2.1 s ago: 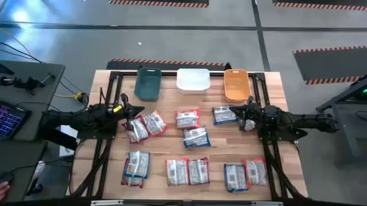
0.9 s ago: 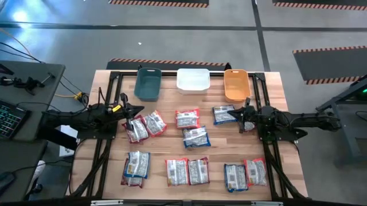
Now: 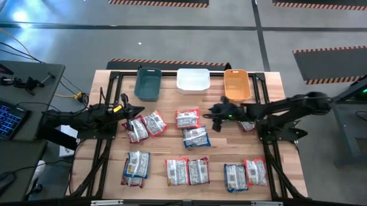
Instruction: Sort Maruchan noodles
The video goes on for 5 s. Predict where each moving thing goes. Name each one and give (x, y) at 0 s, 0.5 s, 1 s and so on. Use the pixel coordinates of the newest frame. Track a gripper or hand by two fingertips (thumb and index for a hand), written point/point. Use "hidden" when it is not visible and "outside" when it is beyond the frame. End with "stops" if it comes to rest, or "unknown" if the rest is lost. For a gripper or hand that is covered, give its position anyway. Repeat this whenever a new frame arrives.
orange noodle packet: (188, 119) (187, 119) (187, 118) (186, 116) (186, 113) (186, 105) (180, 104) (179, 102) (179, 102) (178, 101) (173, 93)
robot's left gripper: (145, 108)/(145, 108) (142, 103)/(142, 103) (144, 105)/(144, 105) (145, 106)/(145, 106) (145, 106)/(145, 106) (147, 107)/(147, 108) (152, 105)/(154, 112) (167, 102)/(169, 111) (175, 101)/(176, 109) (173, 103)/(173, 105) (163, 91)/(164, 92)
robot's right gripper: (206, 115)/(207, 110) (195, 124)/(197, 116) (193, 126)/(195, 121) (192, 123)/(192, 123) (191, 113)/(191, 113) (191, 103)/(191, 103) (185, 100)/(185, 100) (184, 100)/(184, 100) (183, 101)/(183, 101) (184, 102)/(184, 101) (190, 99)/(191, 94)

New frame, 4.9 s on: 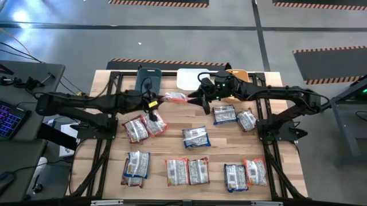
orange noodle packet: (175, 98) (164, 76) (155, 69) (154, 65) (155, 69) (154, 71) (153, 71) (154, 70) (155, 72) stops
hand on the left: outside outside (108, 202)/(105, 198) (104, 187)/(99, 181) (106, 180)/(100, 173) (109, 180)/(103, 174) (111, 179)/(105, 173) (110, 176)/(105, 170) (111, 177)/(106, 171) stops
robot's left gripper: (166, 96)/(167, 97) (155, 75)/(155, 76) (147, 68)/(147, 69) (148, 64)/(148, 65) (149, 67)/(149, 67) (147, 66)/(147, 67) (147, 68)/(147, 69) (148, 66)/(148, 68) (149, 69)/(149, 70) (148, 68)/(148, 70) (147, 64)/(148, 68)
robot's right gripper: (188, 101)/(188, 96) (198, 96)/(198, 95) (198, 98)/(198, 98) (198, 99)/(198, 99) stops

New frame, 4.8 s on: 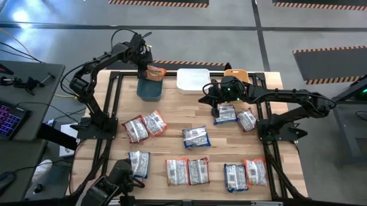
hand on the left: (111, 177)/(106, 172) (112, 181)/(106, 176) (114, 185)/(107, 180) (115, 189)/(108, 184) (114, 191)/(107, 185) outside outside outside outside outside outside
robot's left gripper: (147, 65)/(147, 69) (149, 64)/(149, 67) (155, 67)/(155, 67) (150, 69)/(150, 69) (155, 61)/(155, 61) (164, 73)/(164, 73) (171, 89)/(171, 89) (171, 97)/(171, 97) (168, 98)/(168, 98) stops
robot's right gripper: (199, 101)/(199, 101) (199, 101)/(199, 101) (199, 101)/(199, 101) (199, 99)/(199, 99) (198, 98)/(198, 98) (191, 97)/(191, 97) (192, 101)/(192, 101) (192, 110)/(192, 110) (197, 118)/(197, 117) (198, 131)/(200, 122) (221, 131)/(223, 122)

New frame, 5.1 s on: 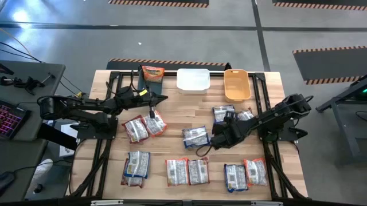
blue noodle packet: (225, 114) (225, 114) (225, 114) (224, 114) (222, 114) (221, 114) (220, 112) (219, 110) stops
robot's right gripper: (223, 130)/(225, 121) (220, 122)/(221, 113) (218, 123)/(219, 118) (216, 120)/(216, 118) (203, 114)/(203, 114) (227, 123)/(228, 119) (223, 125)/(225, 120) (219, 120)/(219, 119) (217, 120)/(218, 115) (218, 117)/(218, 116) (209, 113)/(209, 113)

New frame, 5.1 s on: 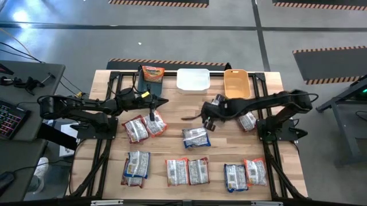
blue noodle packet: (217, 109) (217, 109) (217, 109) (218, 109) (214, 111) (209, 112) (209, 113) (209, 113) (209, 110) (209, 107) (207, 106)
robot's right gripper: (209, 112)/(209, 112) (223, 122)/(225, 116) (221, 121)/(226, 115) (225, 120)/(227, 117) (221, 121)/(221, 121) (209, 113)/(209, 112) (217, 126)/(217, 118) (213, 129)/(216, 120) (211, 122)/(214, 115) (212, 118)/(213, 114) (210, 116)/(210, 116)

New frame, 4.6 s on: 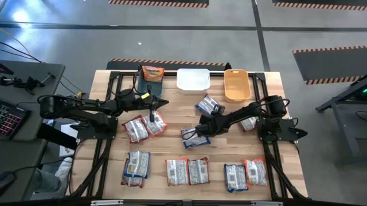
blue noodle packet: (209, 106) (206, 106) (203, 106) (200, 105) (196, 110) (196, 110) (196, 110) (197, 110) (199, 109) (202, 107) (203, 106)
robot's left gripper: (169, 102)/(169, 102) (169, 102)/(169, 102) (169, 102)/(169, 102) (169, 102)/(169, 102) (169, 104)/(169, 104) (178, 116)/(177, 118) (185, 118)/(185, 123) (187, 117)/(187, 119) (192, 116)/(192, 116) (200, 109)/(200, 109) (201, 108)/(201, 108)
robot's right gripper: (212, 117)/(213, 114) (209, 116)/(209, 116) (205, 104)/(205, 104) (206, 100)/(206, 100) (204, 121)/(206, 117) (201, 120)/(203, 114) (204, 117)/(205, 114) (203, 117)/(204, 114) (201, 119)/(203, 113) (206, 115)/(209, 105) (202, 112)/(205, 103)

